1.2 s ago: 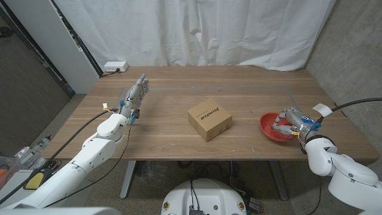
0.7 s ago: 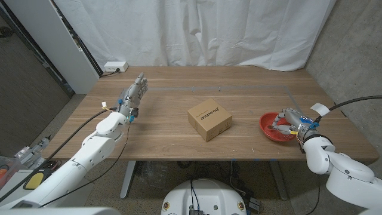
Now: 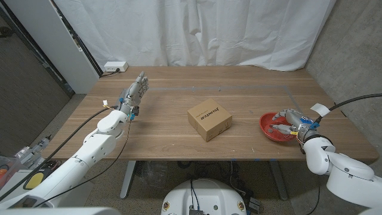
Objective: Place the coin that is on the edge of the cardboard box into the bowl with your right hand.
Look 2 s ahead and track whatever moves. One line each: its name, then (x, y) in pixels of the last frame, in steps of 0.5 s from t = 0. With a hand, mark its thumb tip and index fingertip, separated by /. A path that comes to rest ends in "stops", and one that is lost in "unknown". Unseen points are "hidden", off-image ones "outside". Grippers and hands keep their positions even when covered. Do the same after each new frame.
right robot hand: (270, 126)/(273, 119) (270, 122)/(273, 115) (269, 116)/(273, 110) (267, 109)/(272, 101) (266, 103)/(270, 92)

